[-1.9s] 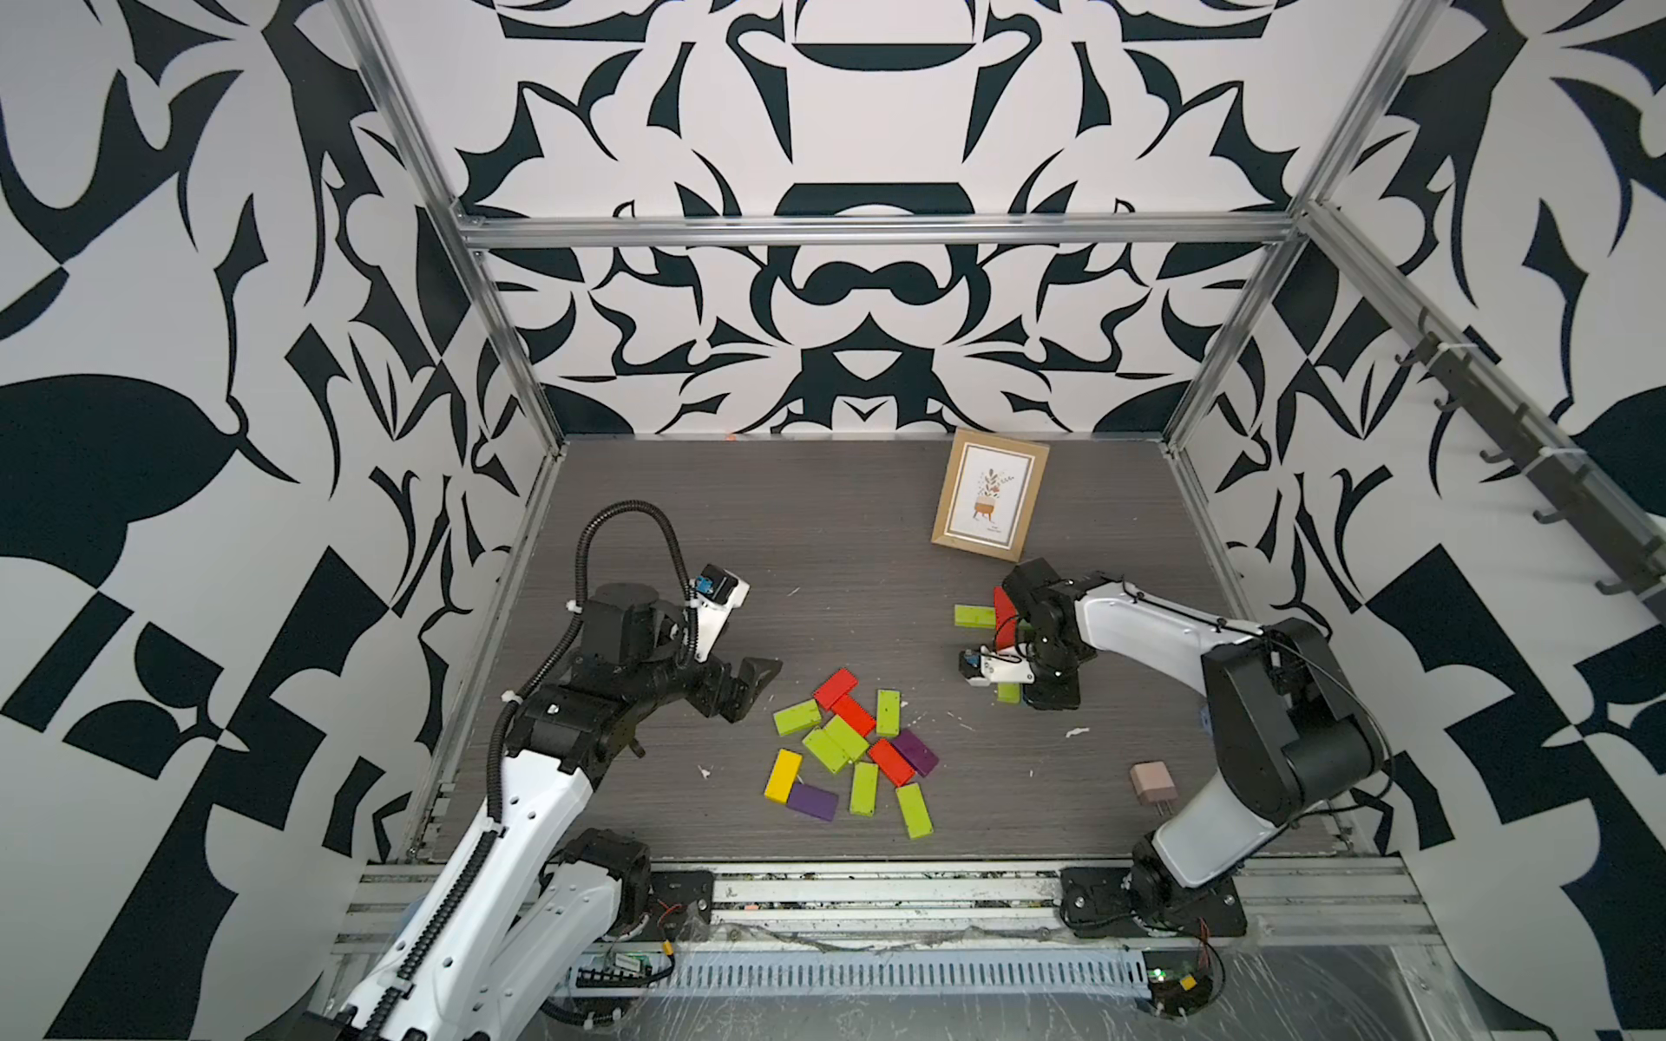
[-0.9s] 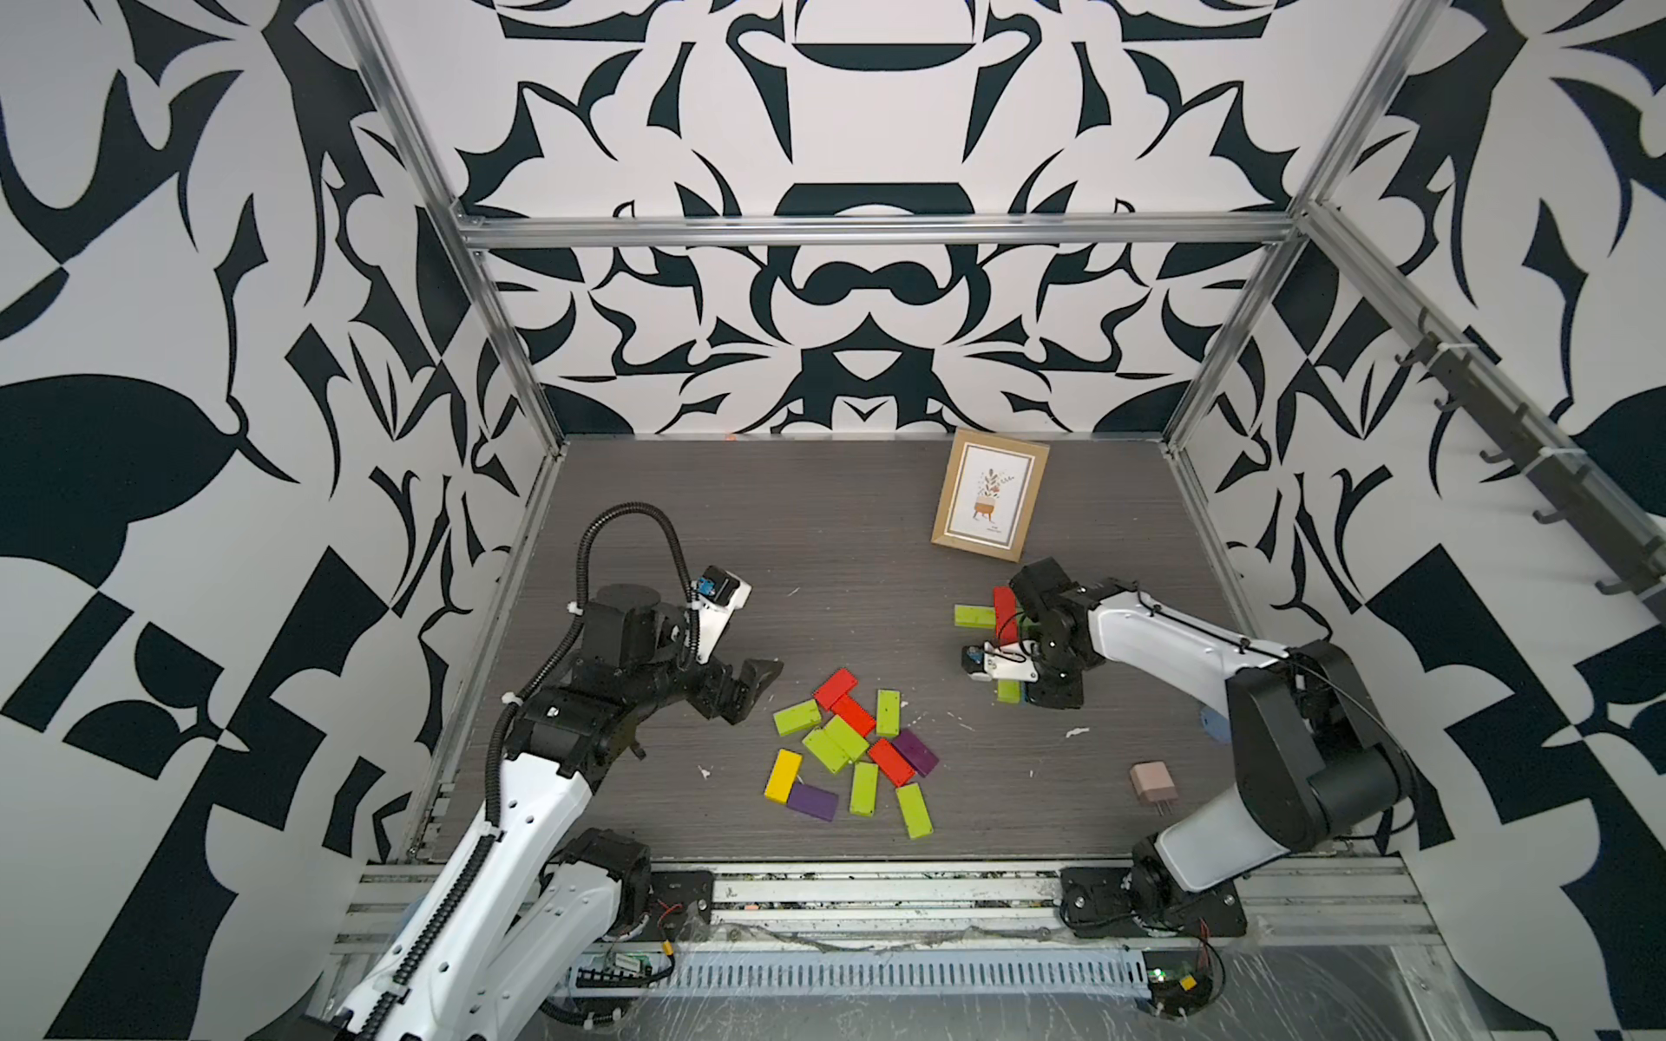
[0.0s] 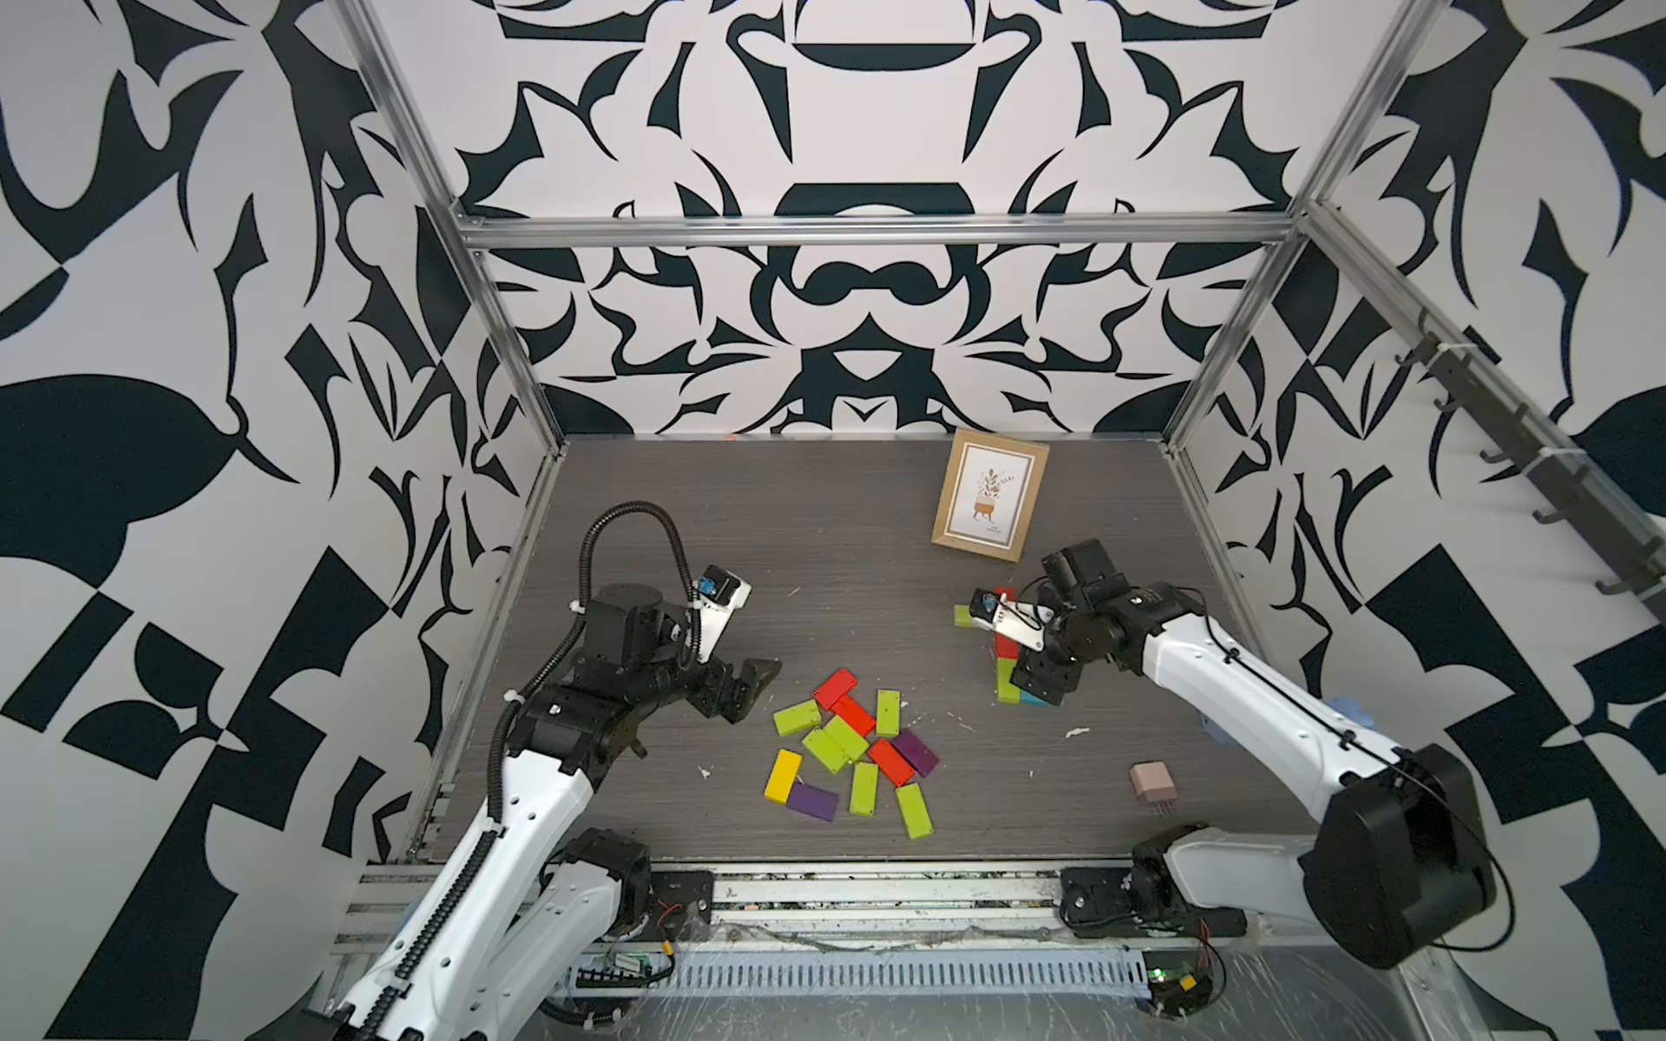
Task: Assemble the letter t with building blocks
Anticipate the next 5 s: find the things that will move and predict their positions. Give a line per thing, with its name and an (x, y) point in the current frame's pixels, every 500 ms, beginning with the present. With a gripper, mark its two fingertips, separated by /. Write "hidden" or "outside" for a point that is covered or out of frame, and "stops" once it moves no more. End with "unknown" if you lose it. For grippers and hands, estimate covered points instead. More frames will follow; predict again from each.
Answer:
robot's left gripper: (727, 627)/(780, 667) (717, 629)/(772, 667) (693, 624)/(757, 654) (671, 619)/(740, 642) stops
robot's right gripper: (1013, 682)/(1032, 626) (966, 632)/(1008, 576) (954, 626)/(1006, 595) (944, 668)/(996, 649) (910, 688)/(958, 673) (880, 706)/(922, 694) (877, 709)/(909, 703) (883, 708)/(903, 706) (877, 703)/(897, 700) (872, 699)/(892, 696) (870, 687)/(888, 683)

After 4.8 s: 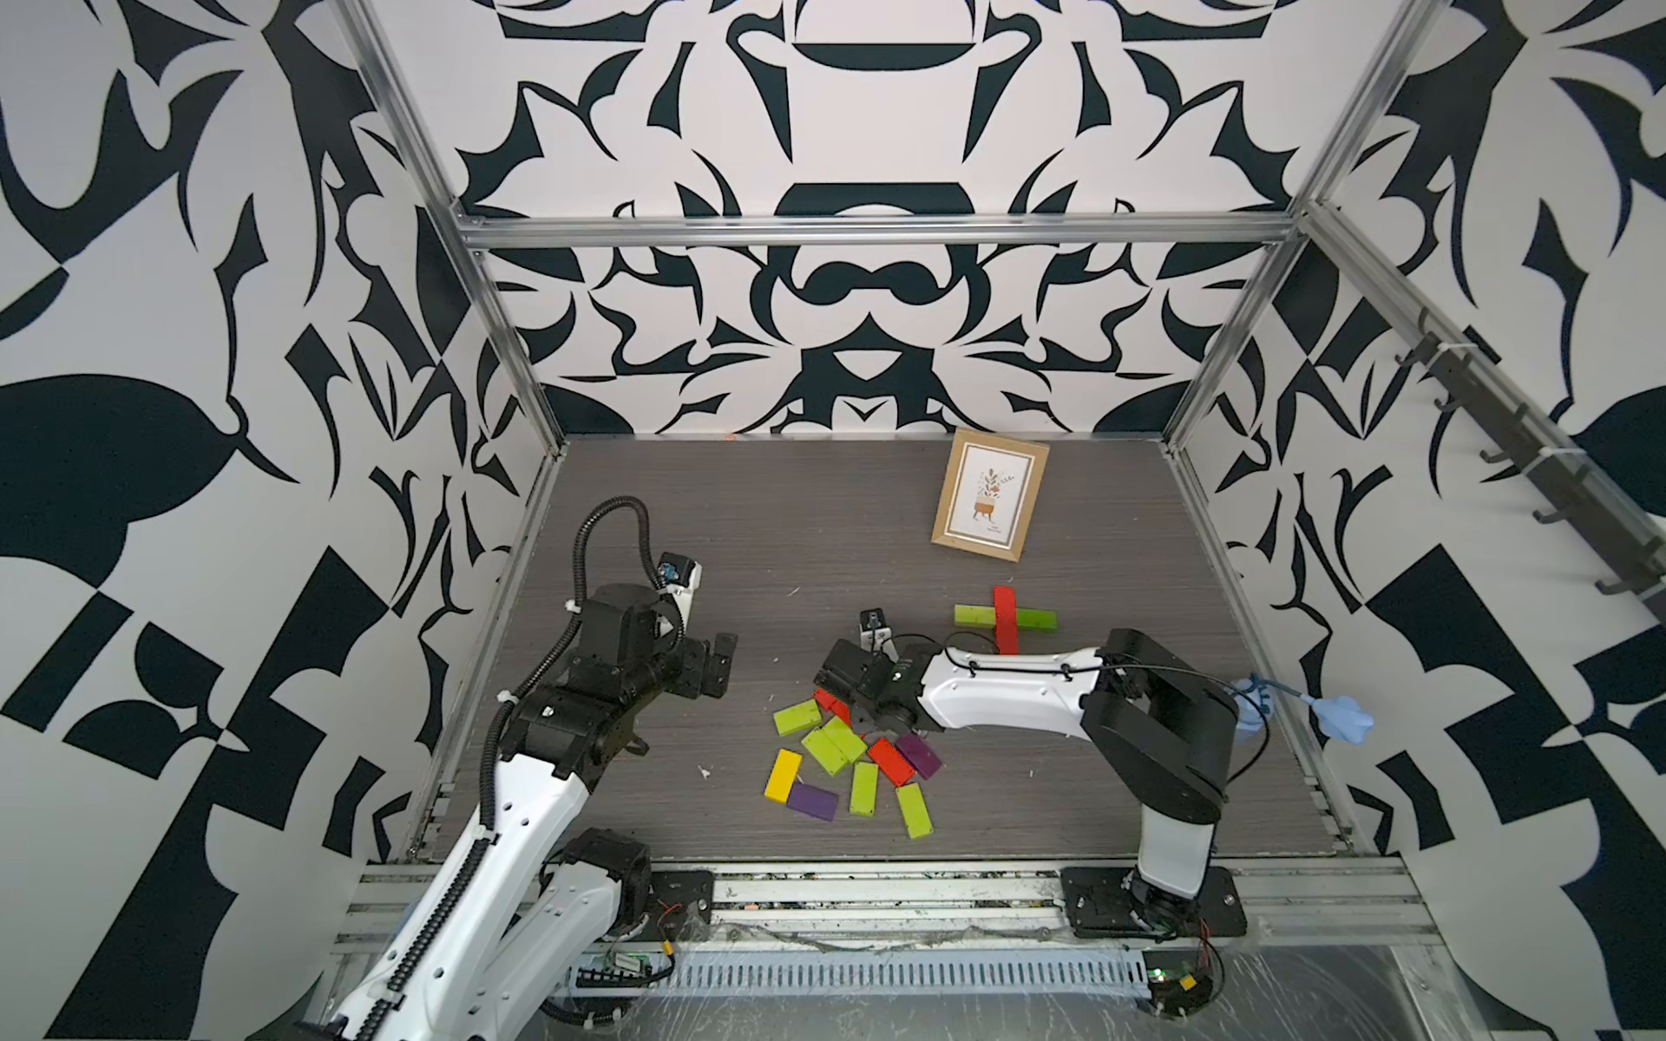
robot's left gripper: (664, 620)/(735, 640) (664, 620)/(735, 640) (663, 620)/(734, 640) (663, 619)/(734, 639) (668, 621)/(737, 640) (676, 617)/(744, 635) (676, 615)/(744, 633) (677, 616)/(744, 633) (677, 616)/(744, 633) (680, 617)/(747, 635) (699, 609)/(761, 636)
robot's right gripper: (874, 698)/(892, 694) (870, 665)/(888, 661) (879, 621)/(898, 618) (867, 610)/(885, 608) (874, 601)/(891, 600) (876, 602)/(893, 601) (873, 603)/(890, 602) (871, 604)/(889, 603) (868, 604)/(891, 604) (855, 608)/(896, 604) (875, 586)/(922, 578)

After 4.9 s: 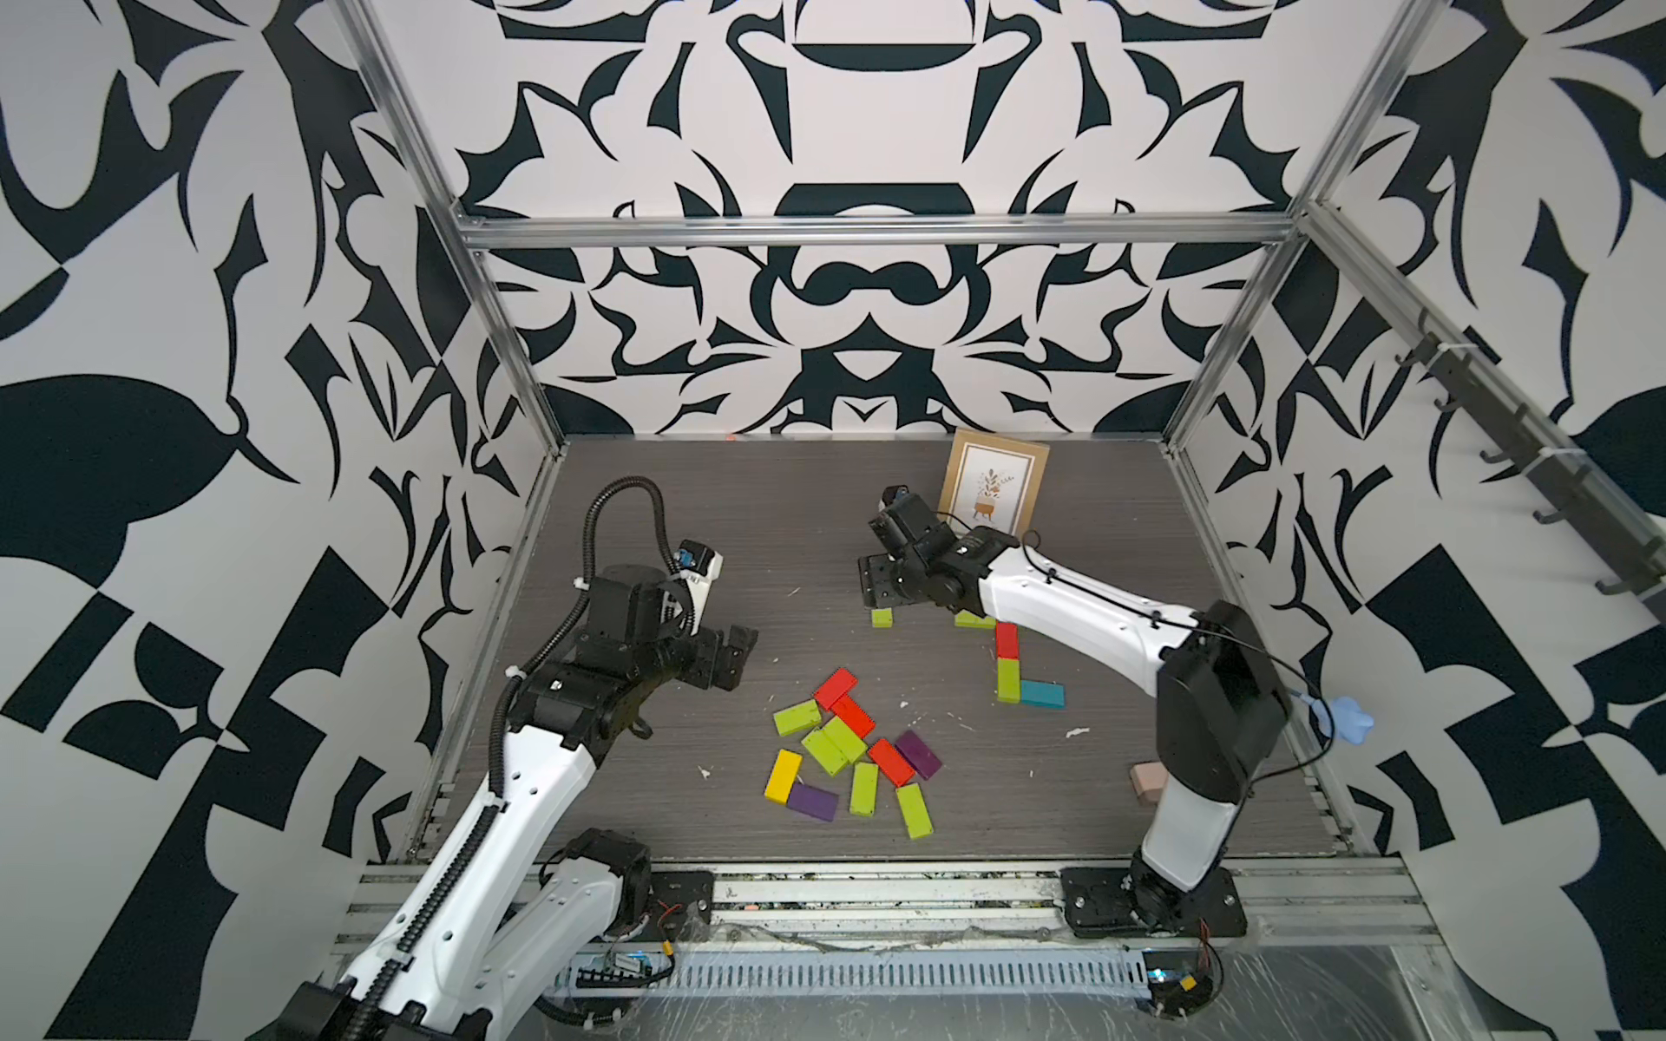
red block: (836, 687) (836, 687) (836, 687) (836, 687) (836, 687) hidden hidden hidden hidden hidden (823, 643)
robot's left gripper: (692, 613)/(756, 636) (725, 600)/(777, 635) (751, 614)/(796, 653) (781, 636)/(818, 678) (806, 662)/(832, 701) (825, 658)/(849, 690) (832, 667)/(854, 696) (823, 665)/(848, 692) (808, 670)/(835, 696) (816, 677)/(830, 692) (809, 652)/(820, 669)
robot's right gripper: (865, 582)/(911, 575) (923, 623)/(971, 612) (936, 631)/(985, 620) (948, 636)/(998, 625) (959, 634)/(1009, 624) (963, 640)/(1013, 631) (964, 642)/(1013, 634) (965, 642)/(1012, 634) (966, 641)/(1014, 634) (970, 640)/(1018, 634) (986, 650)/(1034, 645)

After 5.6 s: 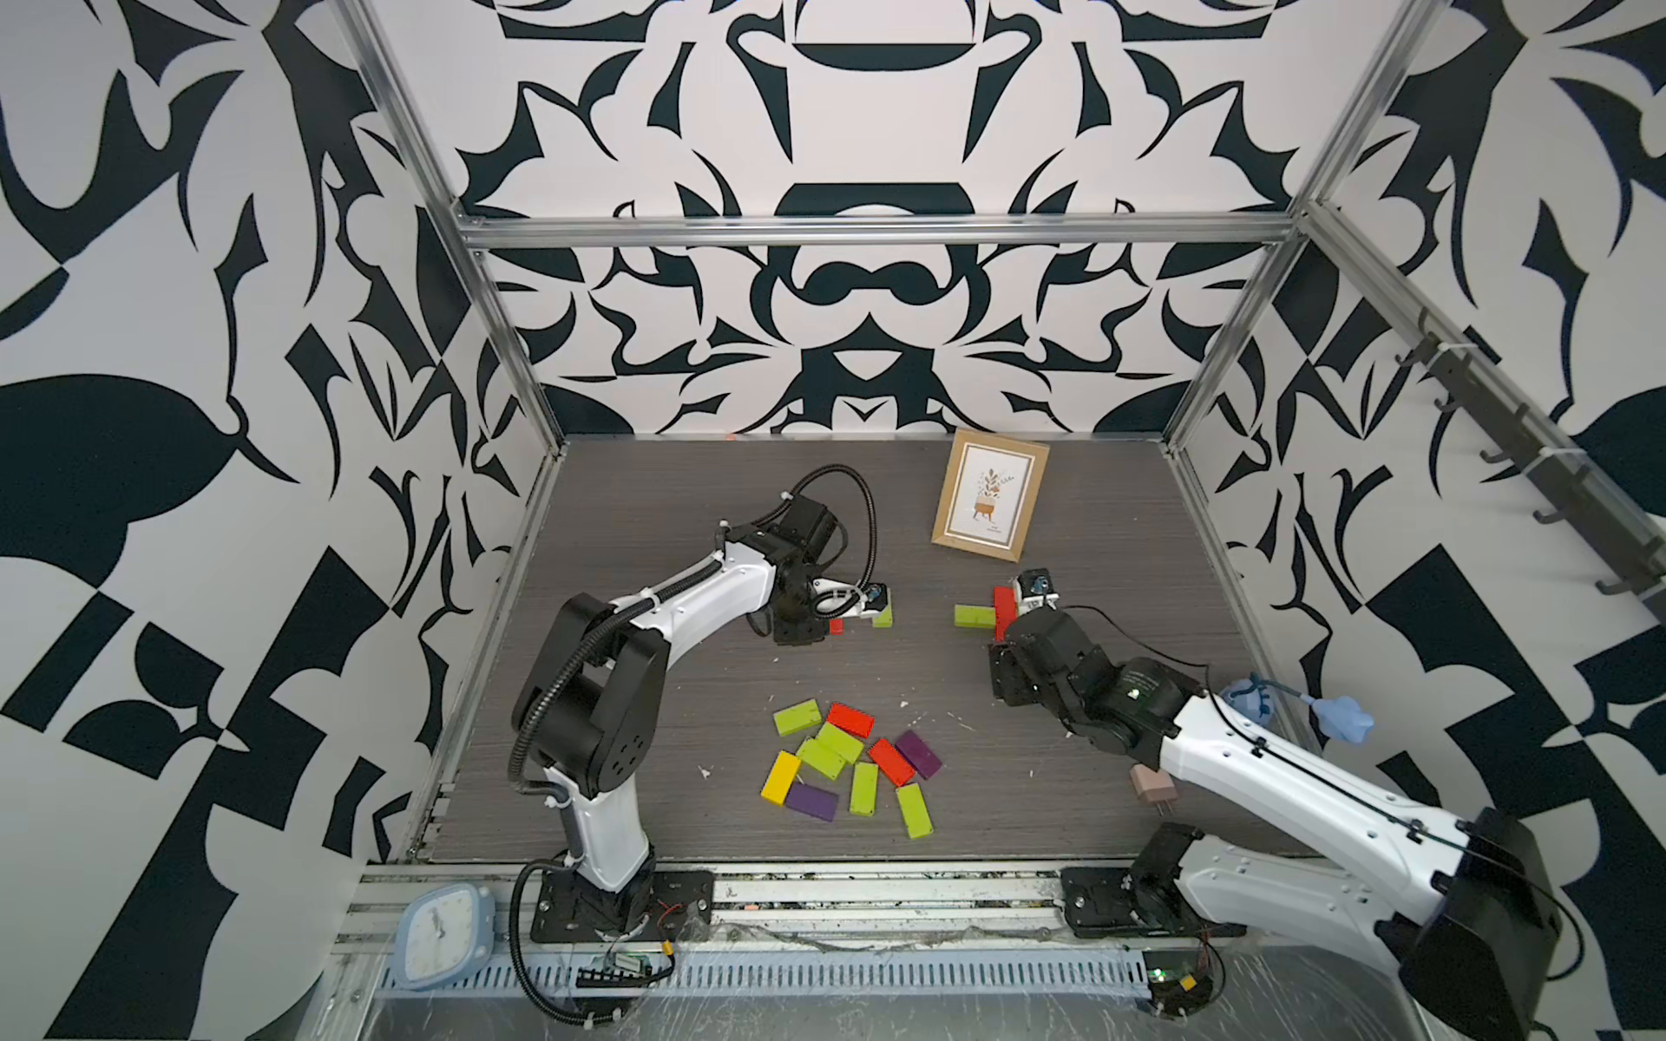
robot's left gripper: (817, 614)/(817, 634) (828, 602)/(826, 622) (834, 610)/(832, 629) (843, 607)/(843, 625) (847, 611)/(846, 629) (850, 612)/(850, 632) (851, 610)/(851, 631) (852, 608)/(852, 638) (849, 556)/(855, 604) (790, 534)/(828, 584) (727, 598)/(789, 633)
robot's right gripper: (994, 652)/(1044, 645) (1006, 655)/(1058, 647) (1016, 664)/(1068, 656) (1017, 667)/(1069, 659) (1019, 666)/(1072, 658) (1020, 666)/(1073, 658) (1021, 667)/(1074, 659) (1015, 672)/(1067, 661) (977, 693)/(1022, 673) (921, 736)/(955, 706) (912, 765)/(938, 738)

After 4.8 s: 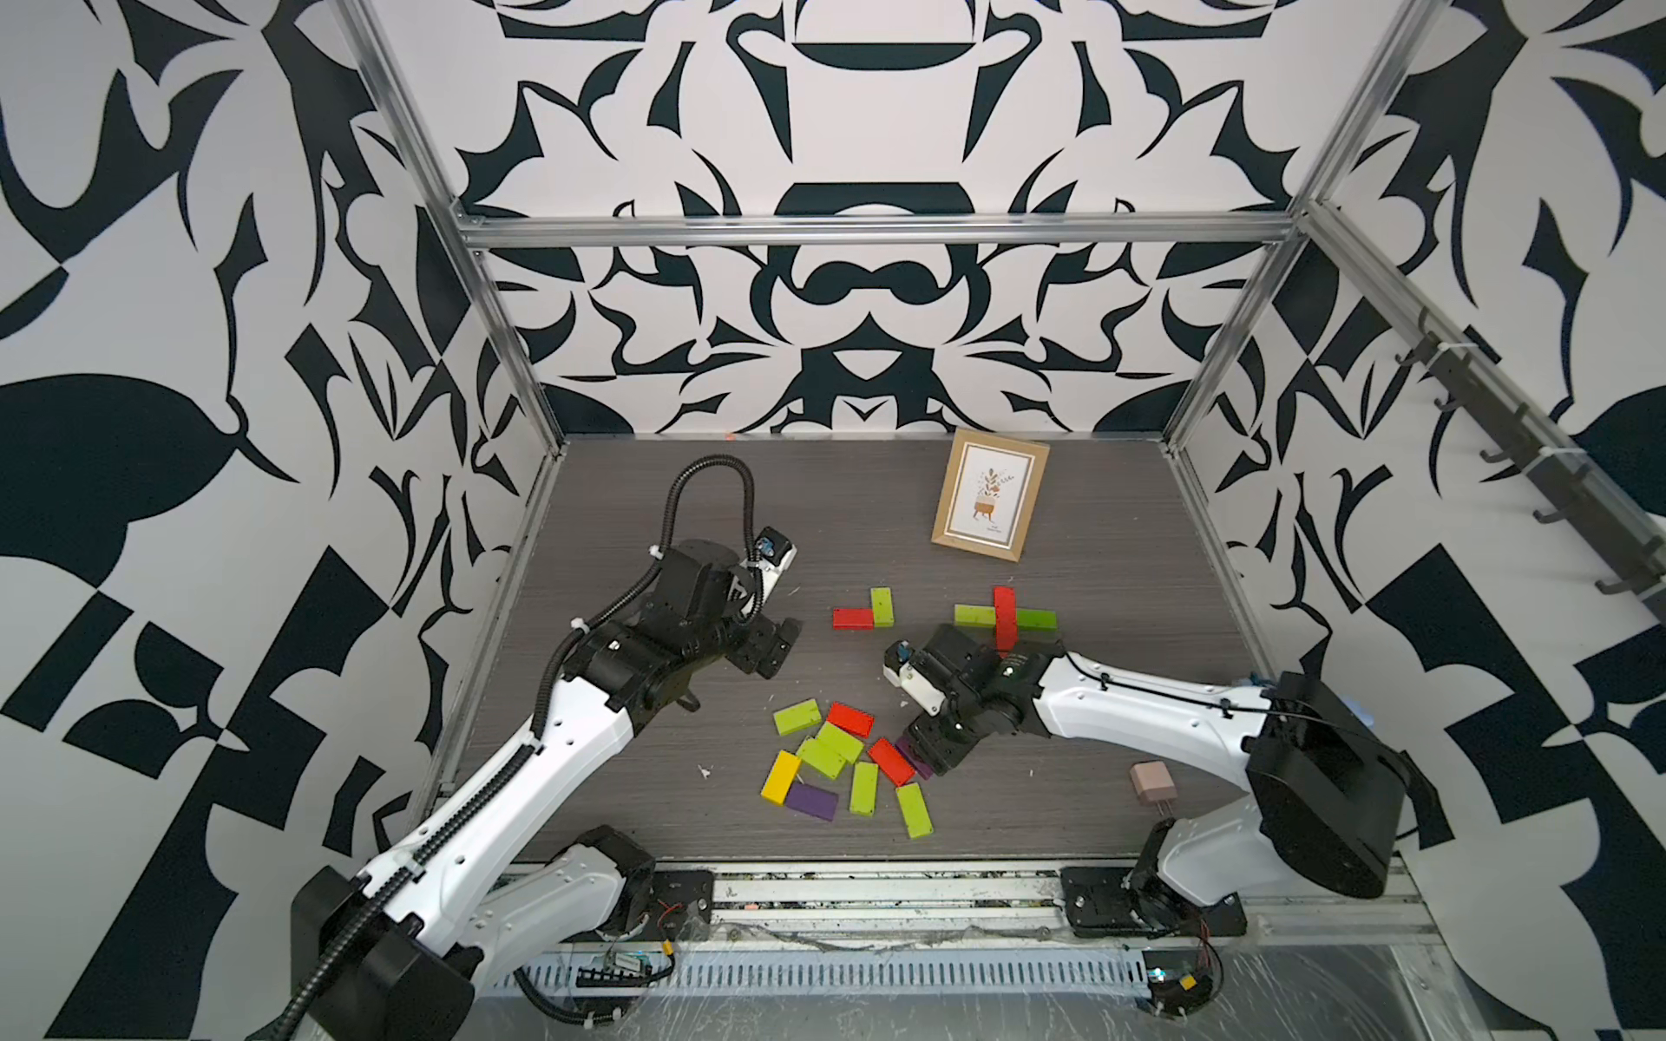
dark purple block: (916, 752) (916, 752) (927, 750) (924, 745) (920, 727) (915, 651) (918, 586) (914, 610) stops
robot's left gripper: (744, 585)/(799, 625) (719, 601)/(785, 632) (712, 613)/(778, 643) (706, 613)/(774, 640) (699, 618)/(768, 644) (695, 626)/(764, 653) stops
robot's right gripper: (913, 754)/(942, 725) (909, 758)/(930, 737) (907, 751)/(924, 733) (926, 760)/(944, 741) (926, 752)/(938, 738) (925, 658)/(932, 642) (922, 600)/(924, 583) (928, 625)/(928, 609) stops

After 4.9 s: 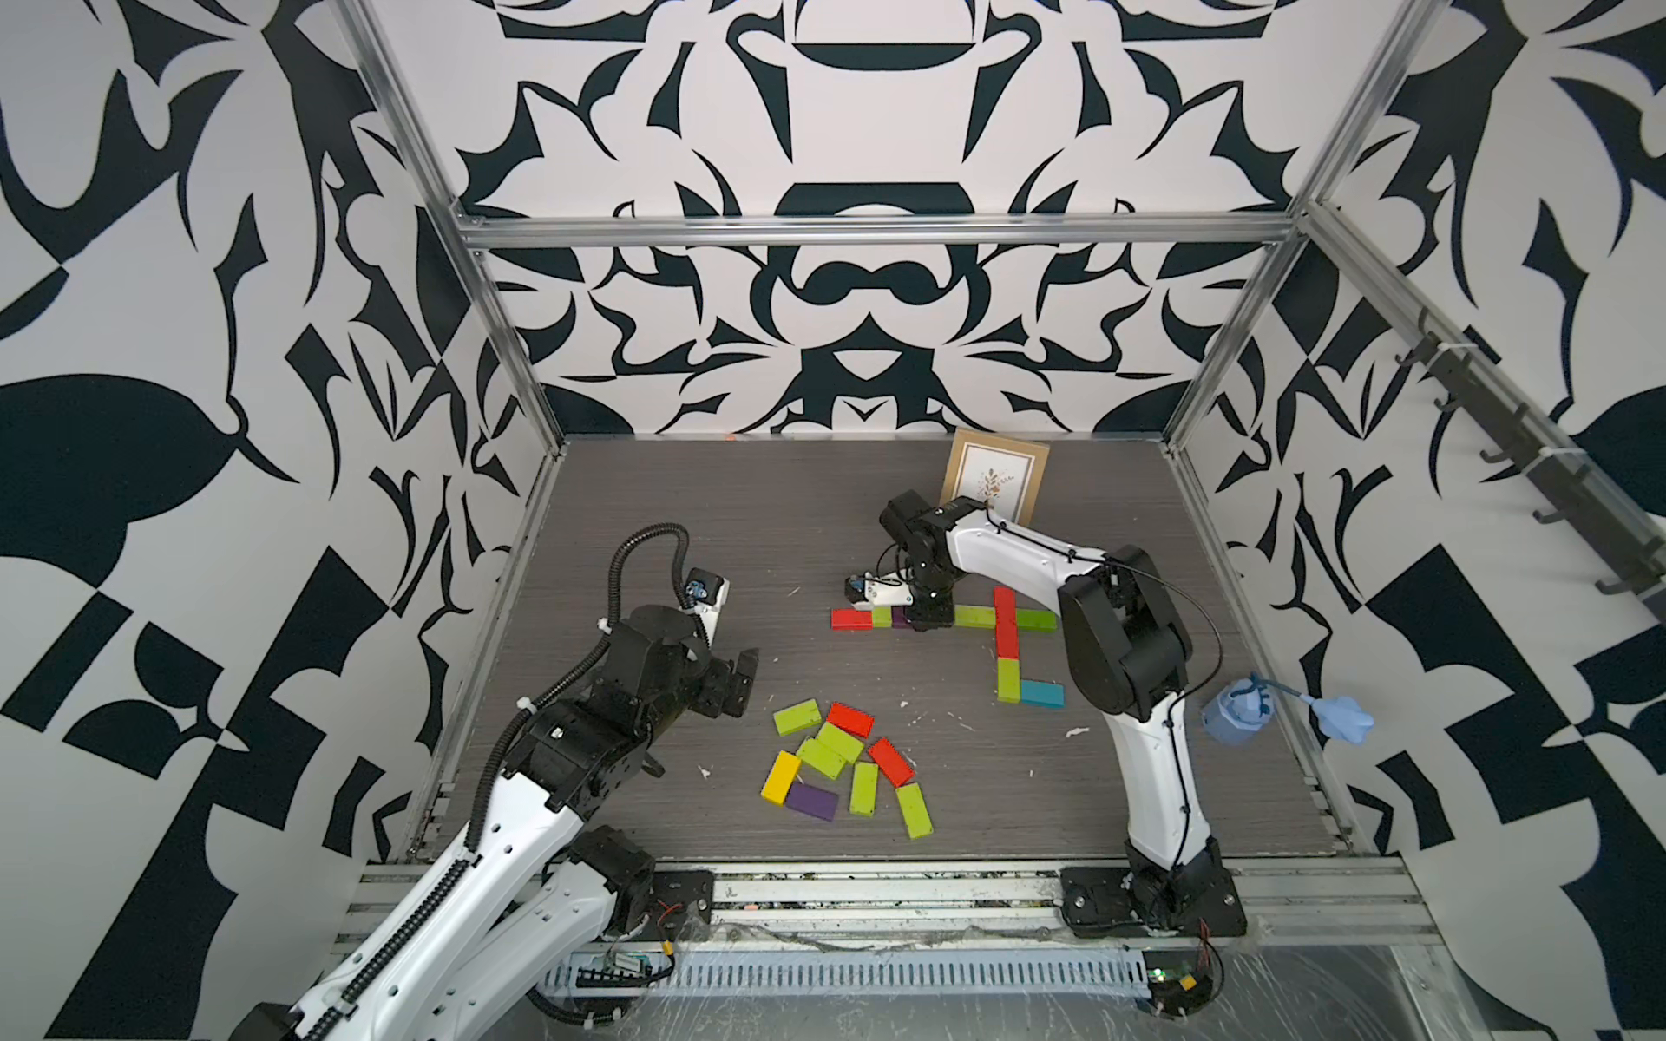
robot's left gripper: (684, 627)/(754, 653) (684, 627)/(754, 653) (685, 627)/(755, 653) (688, 628)/(758, 655) (720, 637)/(782, 671) (752, 617)/(801, 665) (738, 610)/(793, 653) (717, 615)/(778, 653) (711, 627)/(774, 664) stops
robot's right gripper: (918, 629)/(917, 613) (916, 628)/(916, 610) (915, 627)/(915, 604) (907, 625)/(909, 596) (922, 592)/(940, 555) (971, 625)/(1010, 596) (951, 700)/(987, 678) (901, 764)/(933, 737) (886, 775)/(916, 753) (890, 763)/(909, 751) (893, 722)/(909, 712)

